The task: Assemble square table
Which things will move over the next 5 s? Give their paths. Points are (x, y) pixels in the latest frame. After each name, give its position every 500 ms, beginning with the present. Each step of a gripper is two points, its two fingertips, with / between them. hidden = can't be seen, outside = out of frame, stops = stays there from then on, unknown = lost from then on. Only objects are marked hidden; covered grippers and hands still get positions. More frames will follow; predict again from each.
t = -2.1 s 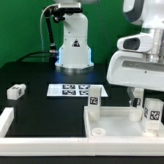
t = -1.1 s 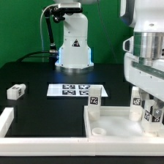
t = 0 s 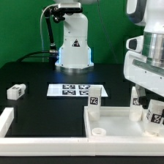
white table leg with tags: (155, 118) (155, 118) (156, 118) (150, 118) (149, 117) (150, 117) (150, 117) (150, 117) (149, 117) (150, 118) (151, 118)
gripper: (145, 104)/outside (144, 105)/outside (151, 107)/outside (159, 109)/(160, 110) (159, 110)/(159, 110) (150, 99)/outside (146, 100)/outside (137, 107)/outside (145, 108)/(158, 112) (149, 109)/(157, 113) (155, 110)/(155, 114)

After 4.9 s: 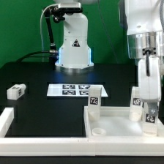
white table leg with tags: (150, 118) (151, 118) (151, 118) (150, 118) (151, 119) (154, 120) (153, 119) (152, 119) stops
gripper: (154, 110)/(154, 113) (152, 109)/outside (142, 111)/outside (135, 112)/outside (141, 112)/(153, 115) (149, 110)/(150, 114) (148, 109)/(154, 116) (145, 109)/outside (137, 115)/outside (144, 116)/(156, 119) (147, 115)/(149, 119)

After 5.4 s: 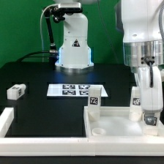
gripper: (147, 113)/(149, 121) (149, 113)/outside (141, 114)/outside (147, 115)/(161, 117) (148, 114)/(158, 118) (154, 115)/(155, 120) (152, 112)/(158, 121) (145, 111)/outside (145, 112)/outside (145, 114)/outside (147, 115)/(161, 116)

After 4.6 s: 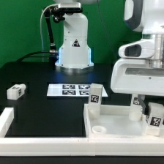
white table leg with tags: (155, 120) (153, 120) (152, 120) (152, 120) (151, 120) (149, 120) stops
gripper: (147, 114)/outside (147, 115)/(161, 116) (143, 114)/(154, 117) (144, 112)/(152, 117) (148, 111)/(146, 116) (146, 110)/(143, 117) (129, 97)/(126, 104) (126, 97)/(123, 104) (126, 98)/(123, 105) (94, 80)/(99, 83) (87, 80)/(100, 82)

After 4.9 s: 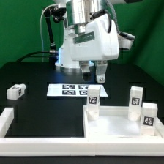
white table leg with tags: (16, 92) (16, 92) (16, 92) (16, 92) (16, 92) (16, 92) (16, 92) (16, 92) (17, 92) (17, 92) (22, 82)
gripper: (88, 80)/(99, 82) (61, 82)/(81, 83) (37, 84)/(59, 85) (23, 84)/(43, 85) (3, 80)/(24, 80) (2, 84)/(22, 82) (1, 85)/(20, 84) (8, 92)/(25, 92) (12, 92)/(20, 92) (12, 92)/(20, 92) (18, 80)/(27, 79)

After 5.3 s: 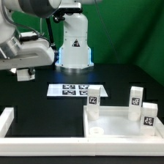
white table leg with tags: (26, 74) (39, 74) (52, 75) (77, 82) (104, 96) (104, 104) (101, 110) (97, 112) (99, 114) (97, 114) (95, 114)
white square tabletop: (123, 123) (123, 123) (123, 123) (123, 123) (123, 123) (123, 123) (123, 123) (122, 123) (121, 121) (120, 121) (119, 121)
gripper: (22, 72)/(32, 71) (42, 71)/(53, 70) (48, 69)/(60, 69) (67, 78)/(80, 79) (96, 89)/(110, 89) (97, 97)/(110, 97) (96, 101)/(110, 102) (91, 104)/(105, 105) (95, 107)/(108, 108) (92, 107)/(110, 109) (87, 106)/(116, 109)

